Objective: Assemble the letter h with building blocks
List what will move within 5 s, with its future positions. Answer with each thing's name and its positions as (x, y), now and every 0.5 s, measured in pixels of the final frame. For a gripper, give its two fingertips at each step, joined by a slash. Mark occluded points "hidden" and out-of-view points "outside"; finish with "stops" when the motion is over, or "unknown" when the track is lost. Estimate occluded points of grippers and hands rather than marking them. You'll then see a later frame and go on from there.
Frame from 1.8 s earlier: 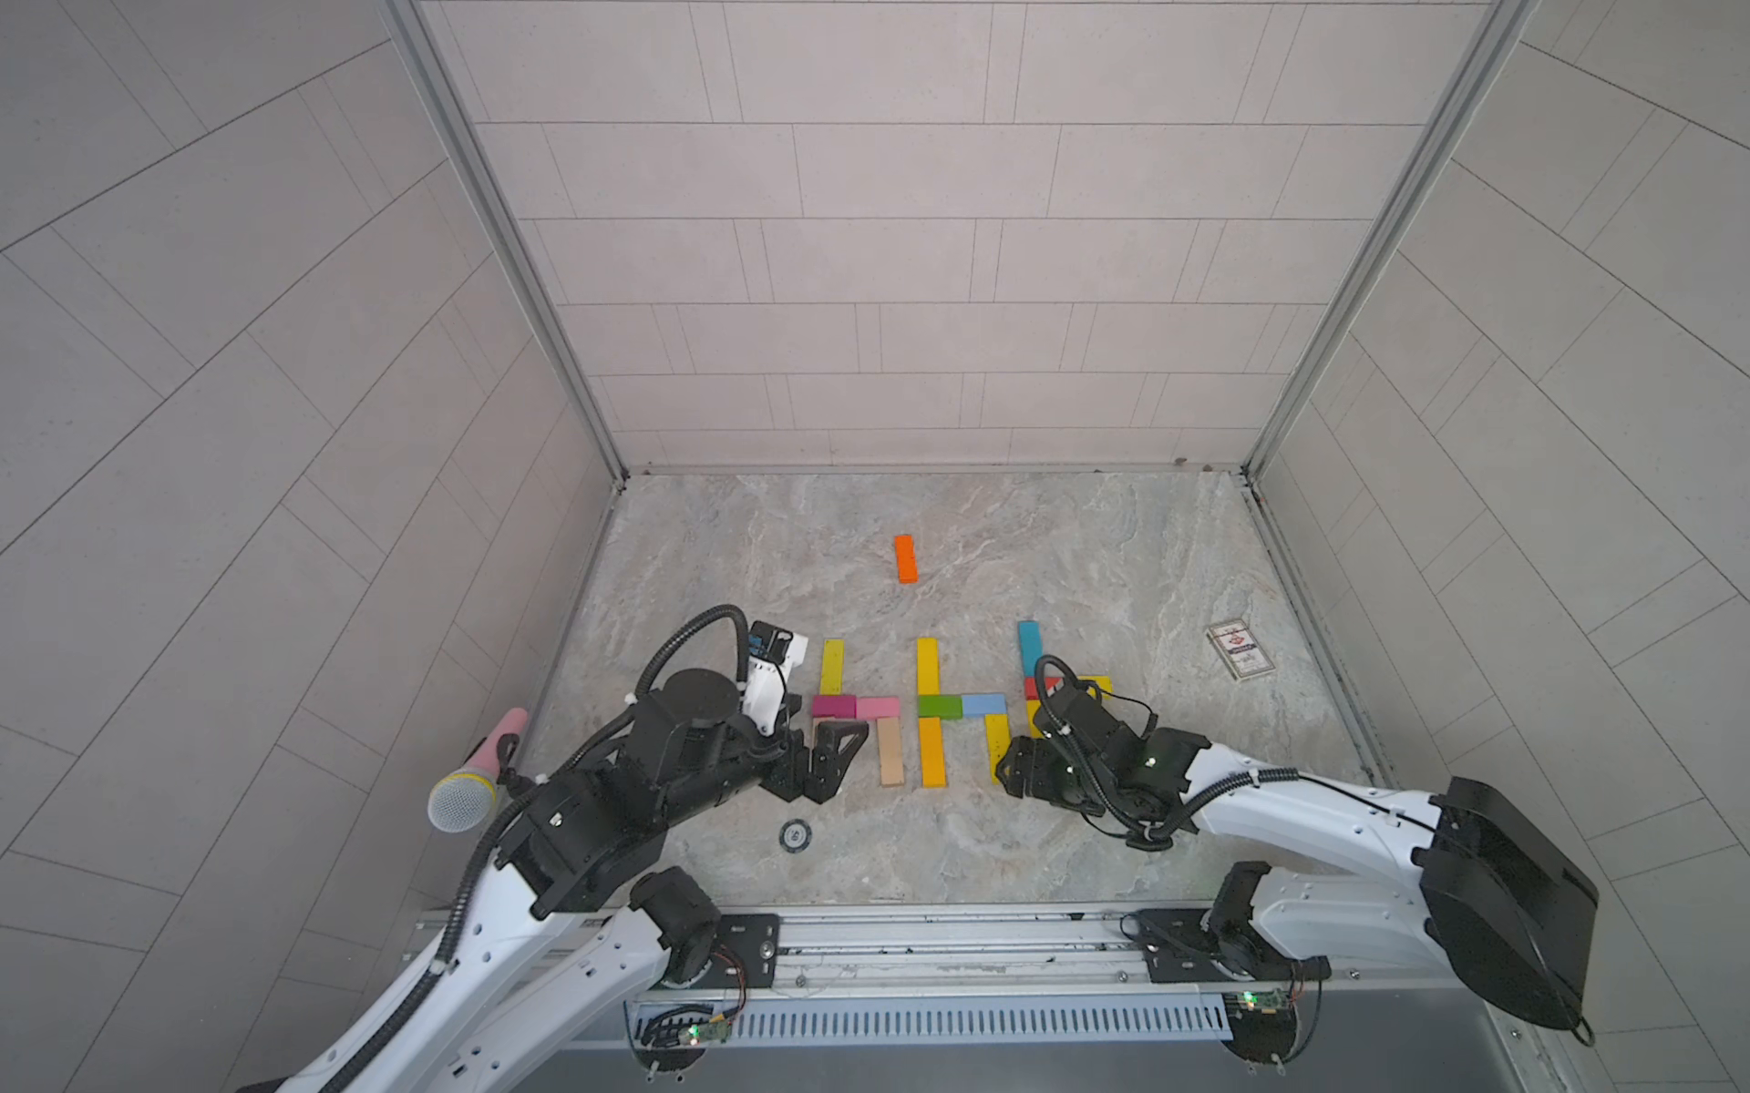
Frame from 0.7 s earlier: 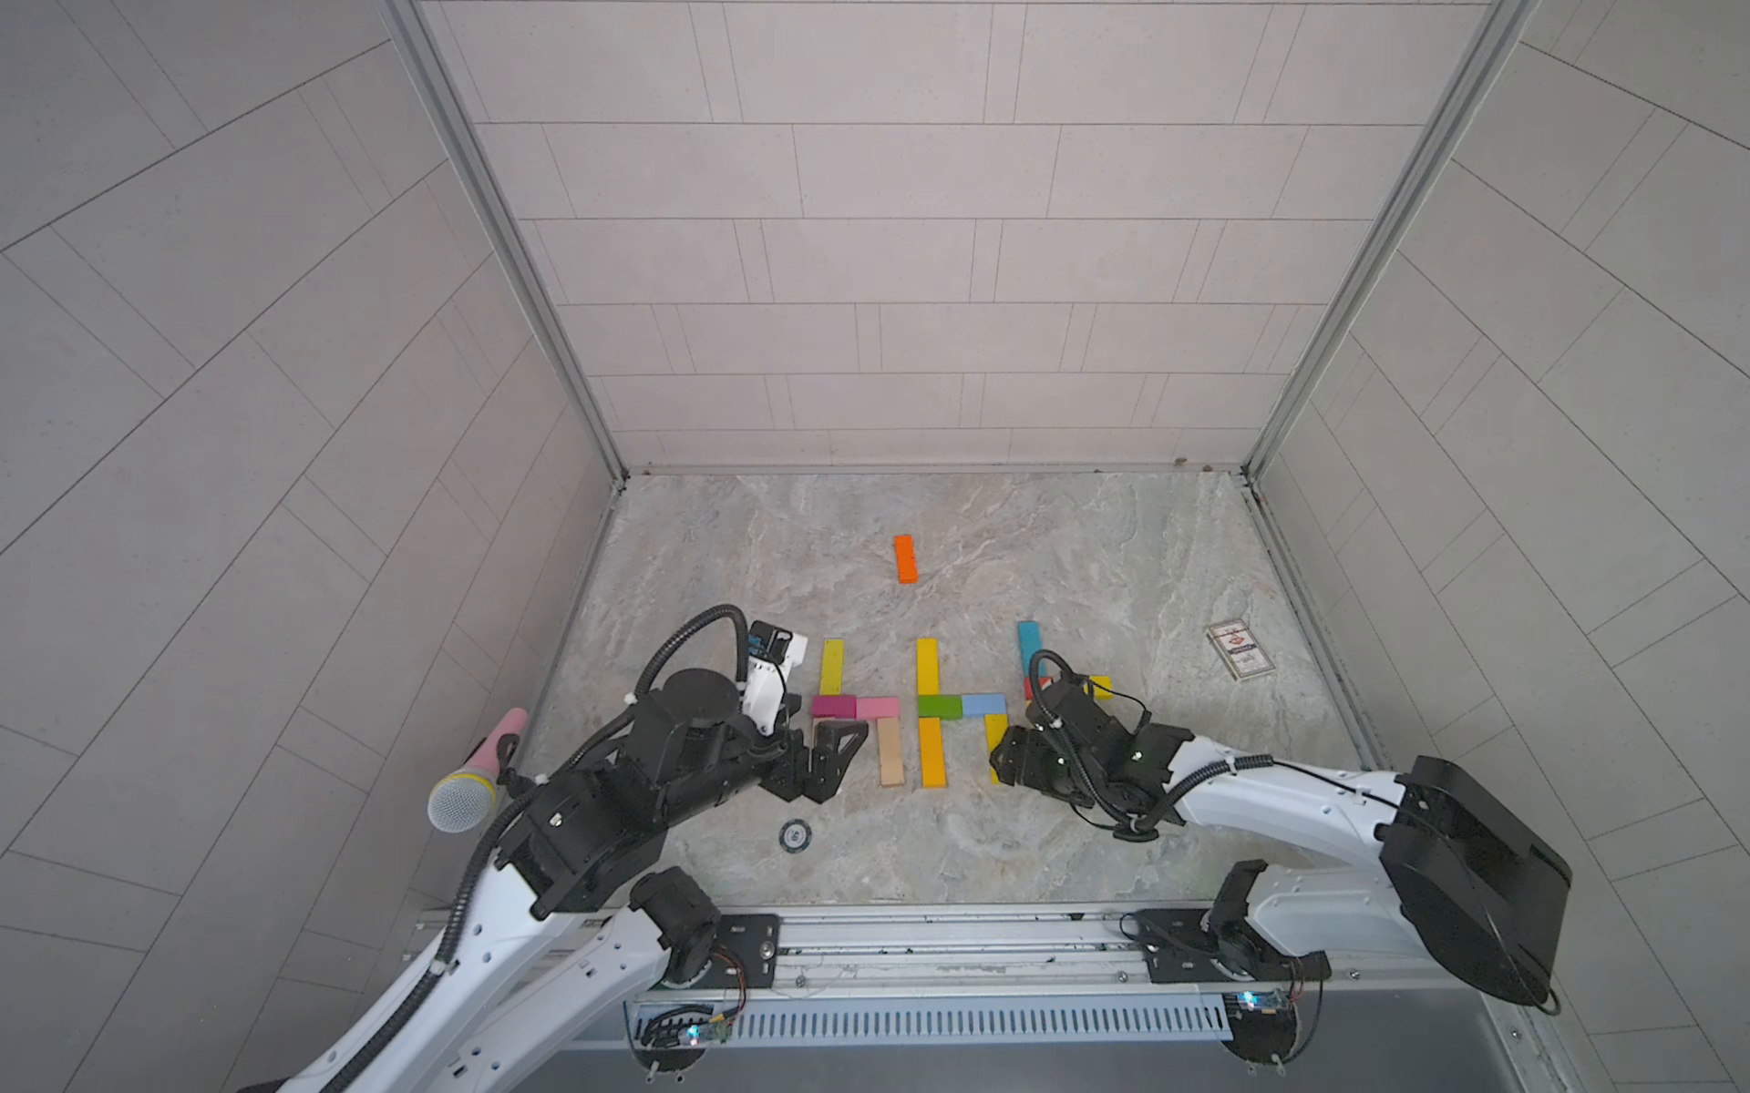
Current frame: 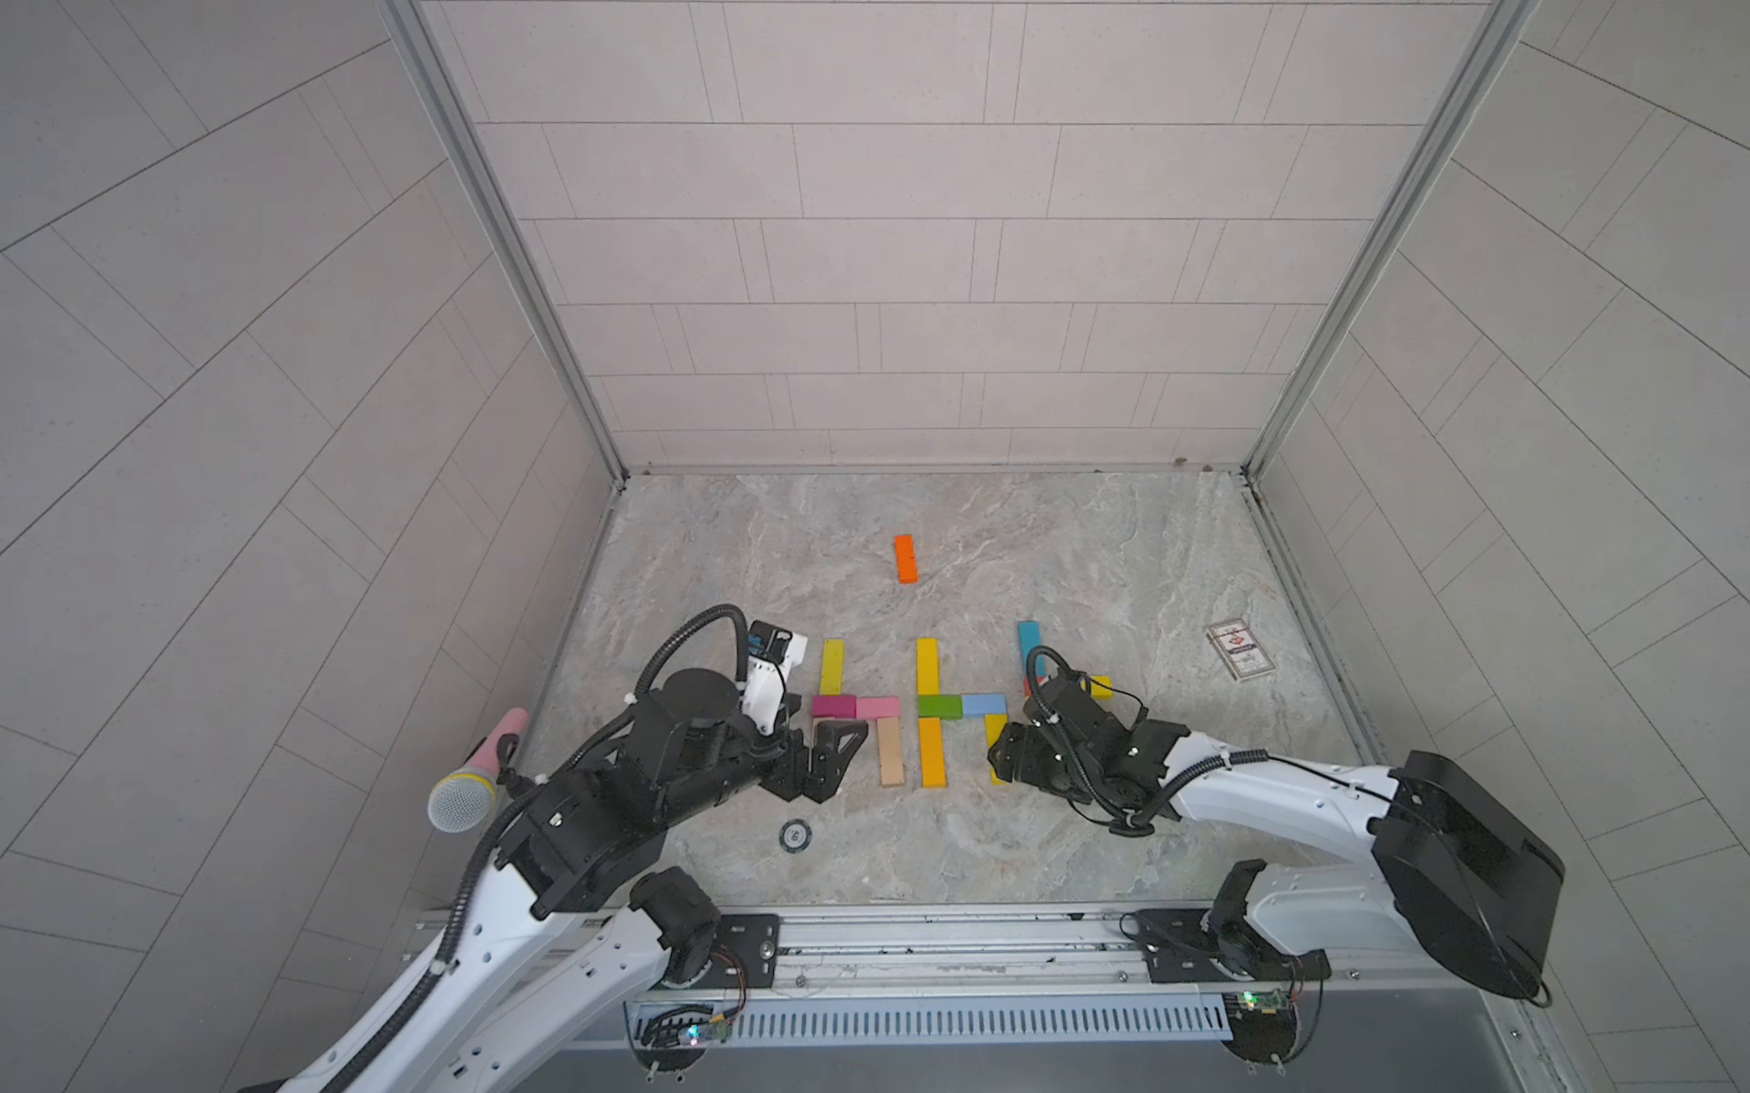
orange block: (905, 557) (905, 557) hidden hidden hidden (908, 560) (956, 593) (1036, 648) (1116, 702) (1110, 722) hidden
right gripper: (993, 765)/(1003, 735) (959, 697)/(962, 669) (879, 621)/(877, 592) (887, 582)/(887, 555) (893, 583)/(893, 556) (900, 584)/(900, 557) (953, 623)/(951, 596) (1039, 687)/(1032, 660) (1124, 751)/(1113, 724) (1110, 767)/(1107, 738) (1101, 768)/(1101, 738)

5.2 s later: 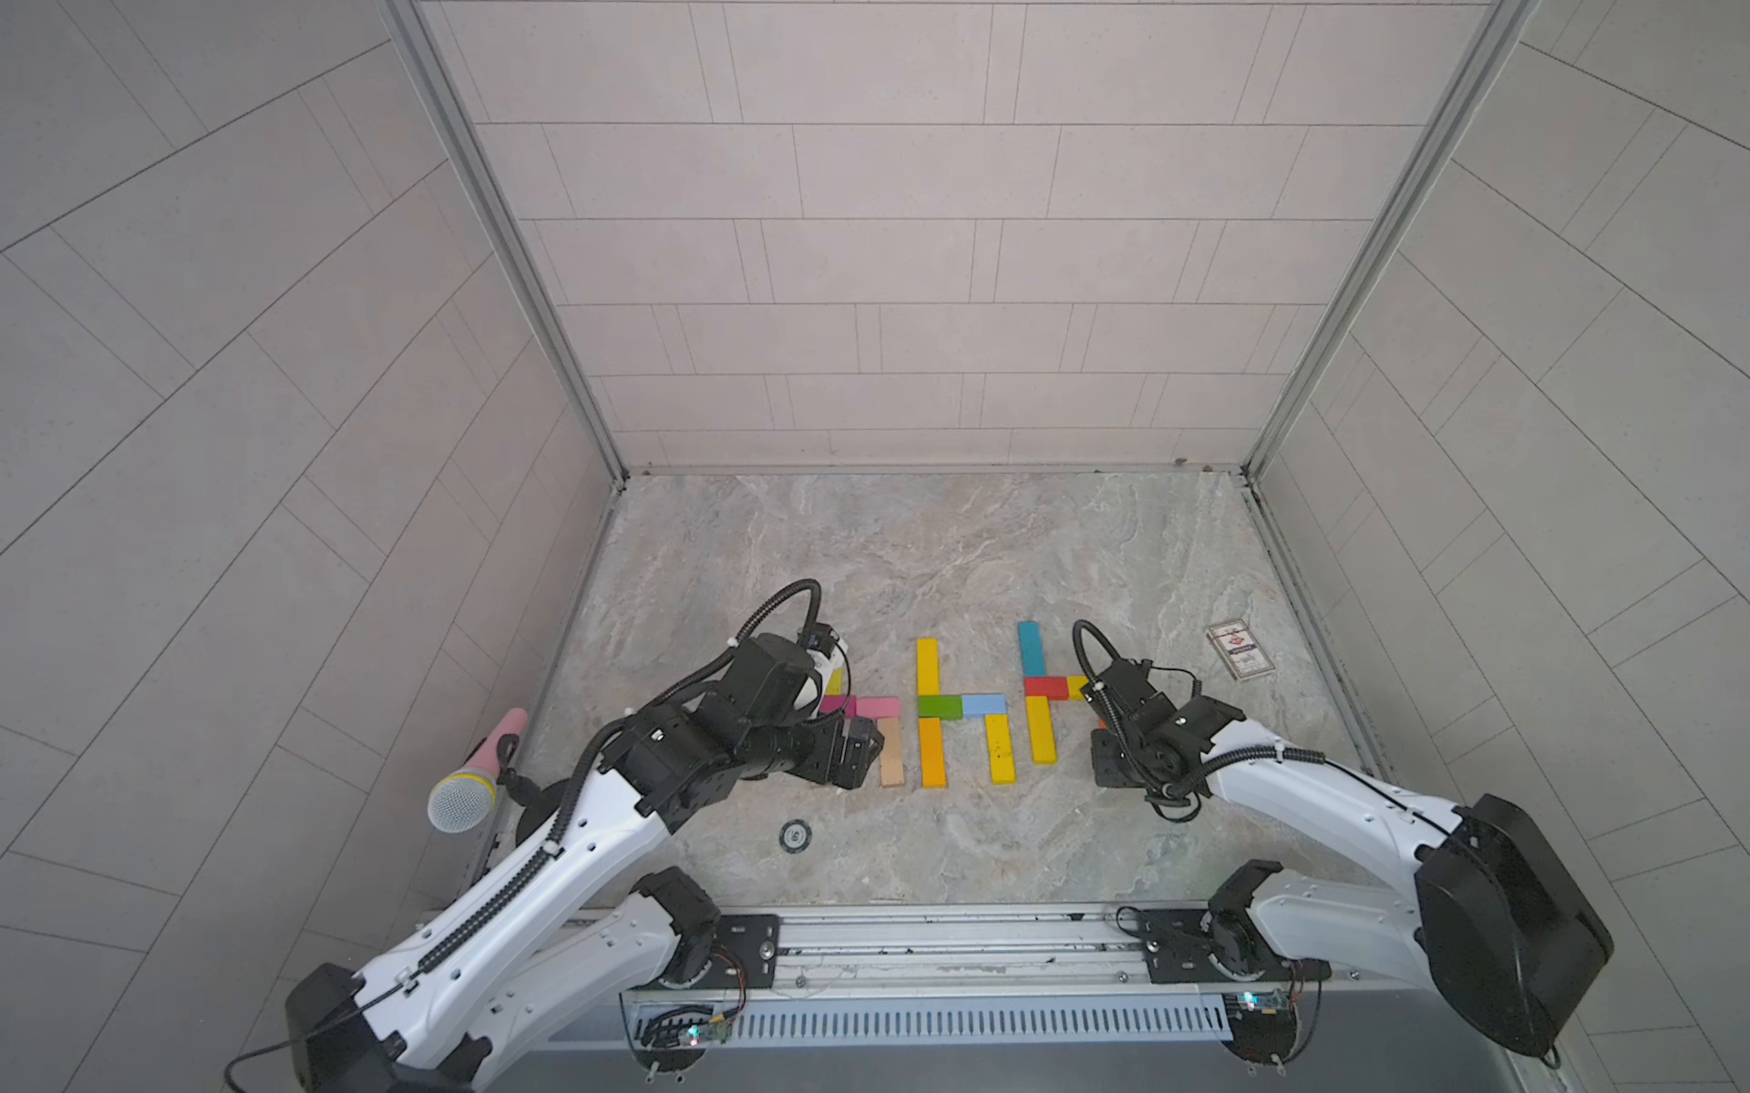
right gripper: (1099, 765)/(1099, 735) (1099, 758)/(1098, 728) (1099, 751)/(1097, 721) (1095, 746)/(1095, 716) (1094, 747)/(1096, 716) (1086, 751)/(1093, 718) (1080, 754)/(1091, 718) (1077, 751)/(1091, 716) (1074, 748)/(1091, 714) stops

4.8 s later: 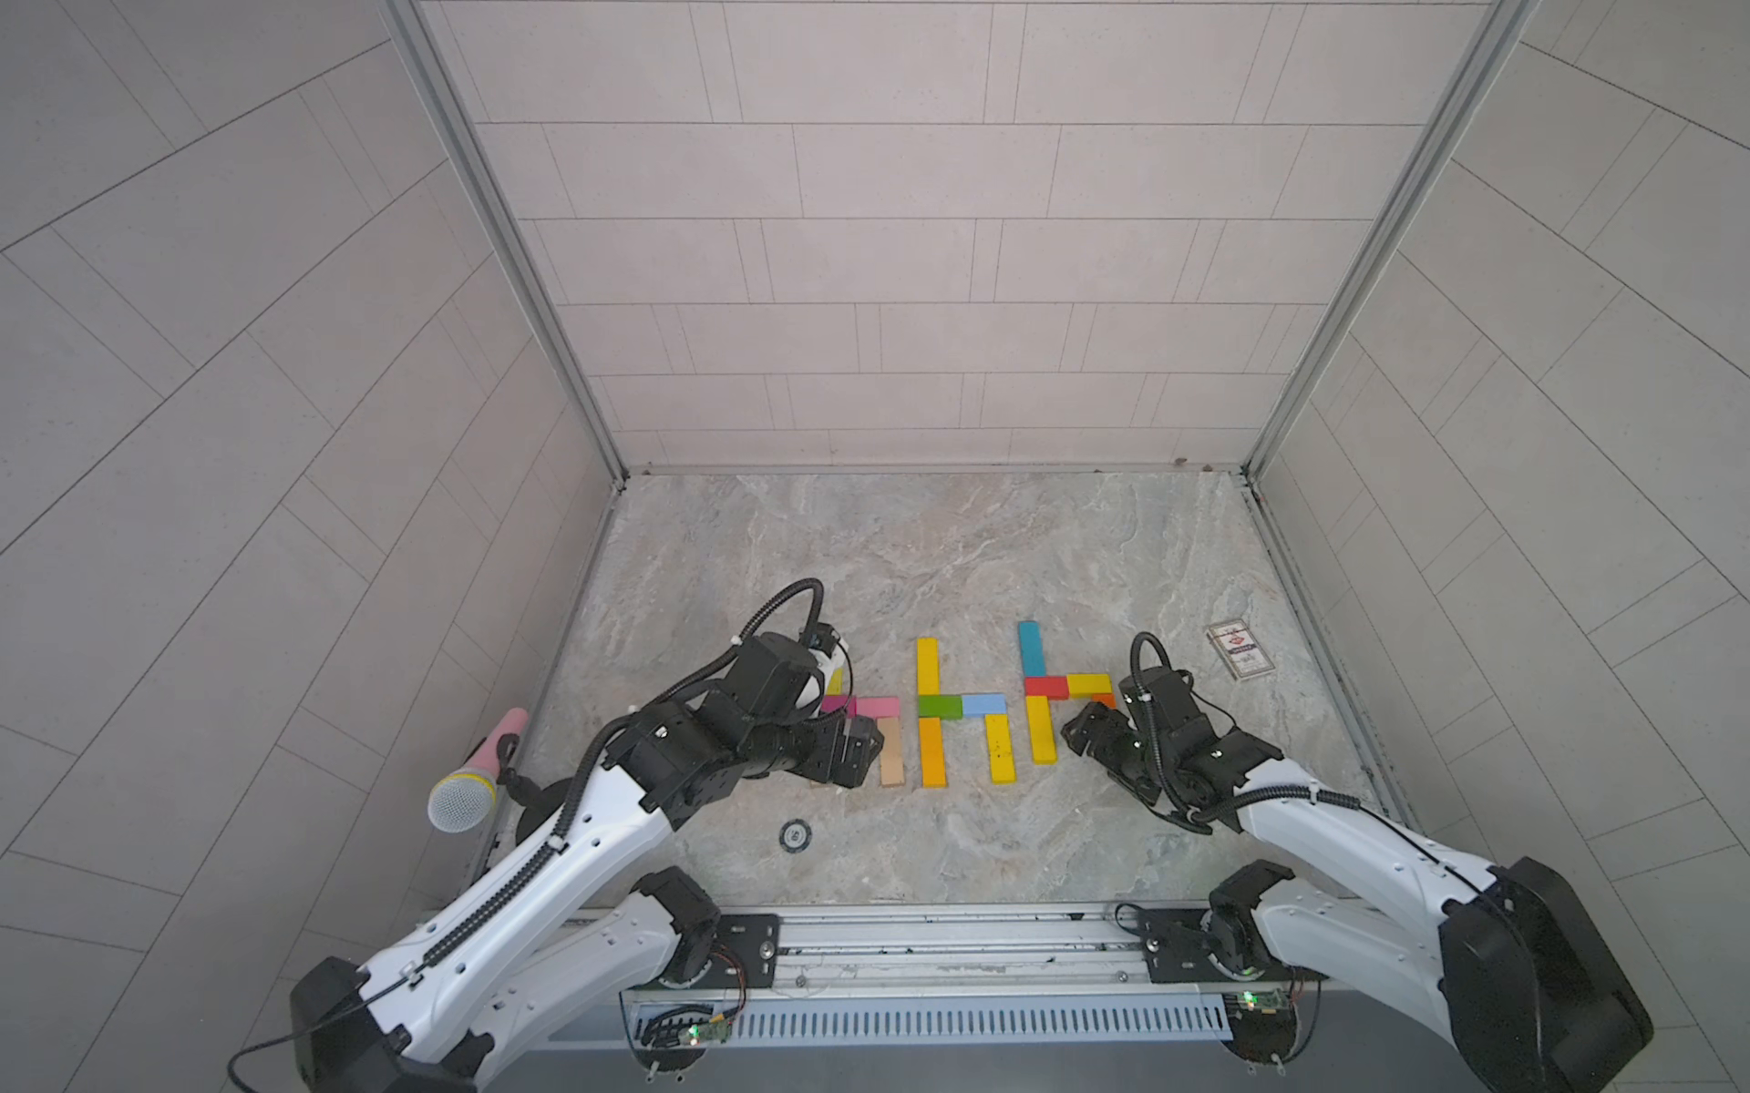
left gripper: (880, 738)/(850, 721) (880, 738)/(850, 721) (865, 726)/(837, 715) (829, 707)/(803, 702) (809, 694)/(783, 697) stops
right gripper: (1066, 738)/(1088, 705) (1072, 738)/(1091, 705) (1013, 731)/(1025, 703) (913, 719)/(922, 689) (832, 709)/(841, 679) (818, 683)/(826, 653) stops

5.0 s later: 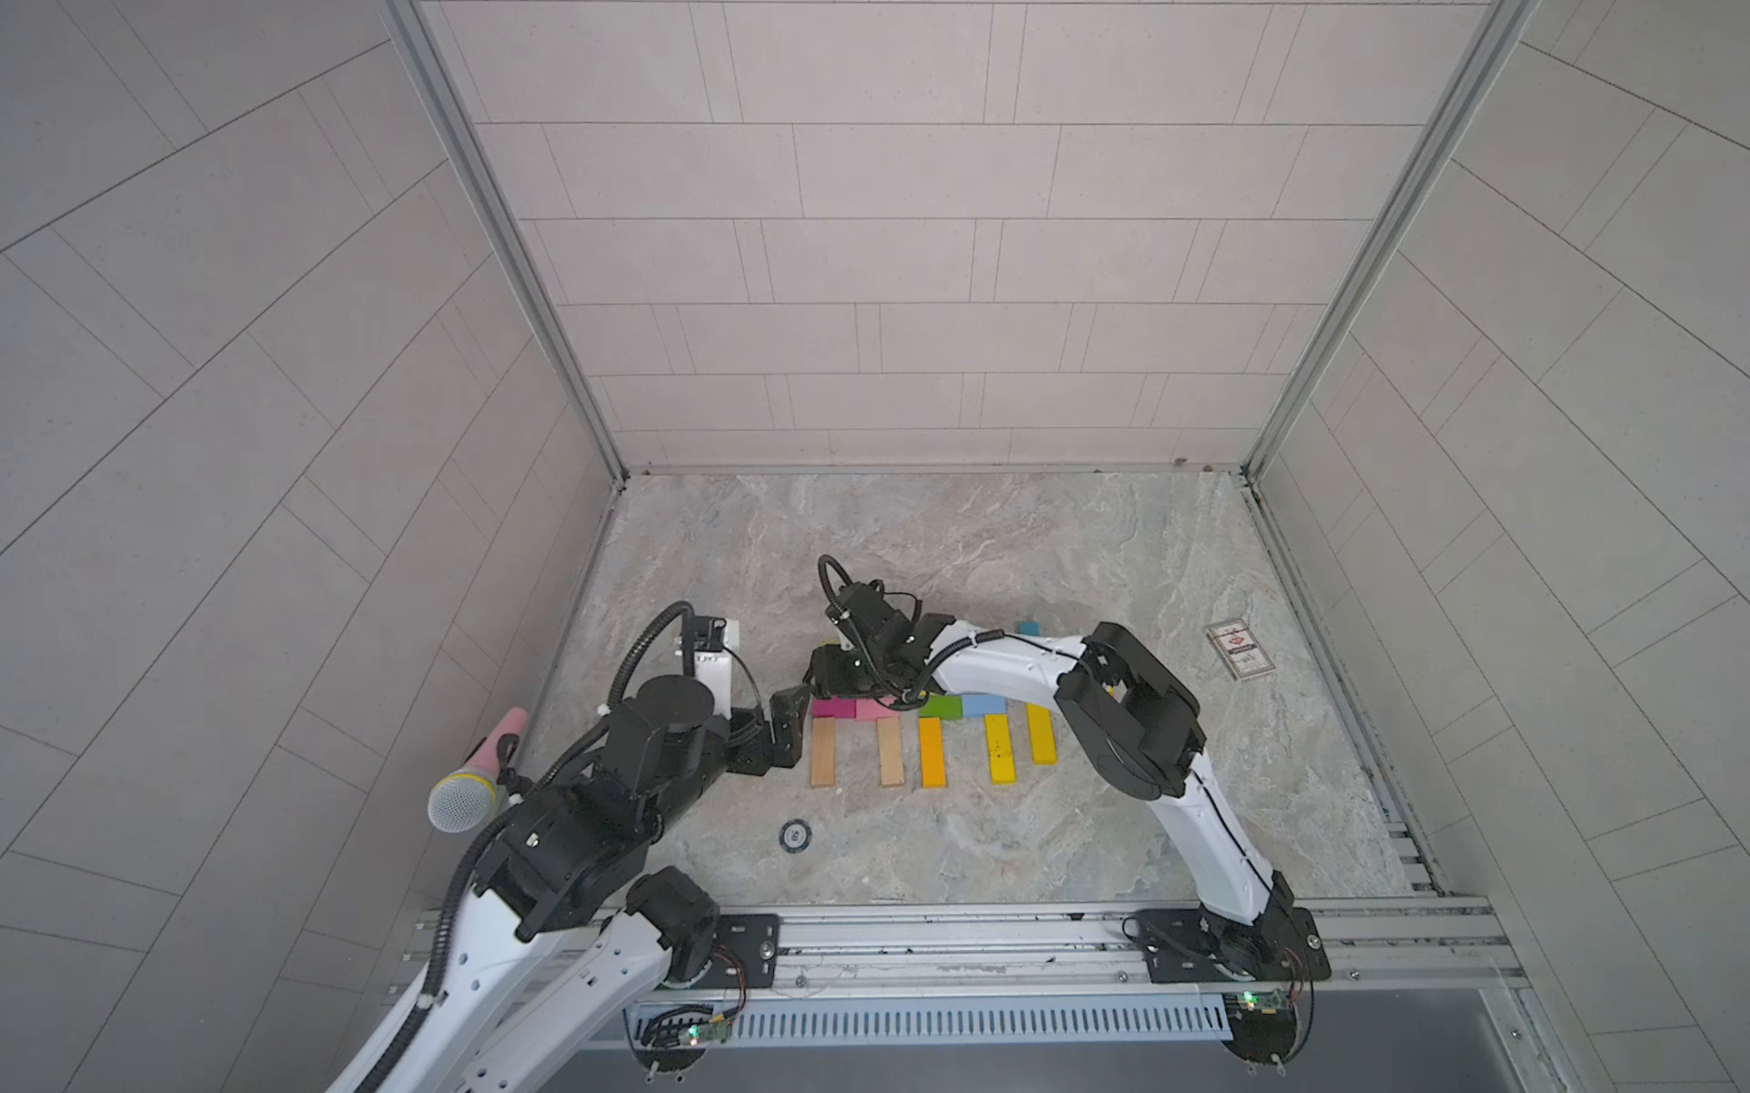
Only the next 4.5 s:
left gripper: (807, 691)/(779, 697) (809, 689)/(782, 694) (815, 665)/(790, 673) (791, 631)/(767, 633) (757, 628)/(733, 623) stops
right gripper: (807, 683)/(818, 653) (818, 669)/(823, 639) (976, 660)/(970, 626) (1072, 661)/(1066, 622) (1105, 667)/(1105, 626) (1137, 667)/(1148, 626) (1146, 667)/(1159, 623) (1171, 669)/(1187, 631) (1162, 665)/(1173, 631) (1140, 658)/(1150, 625)

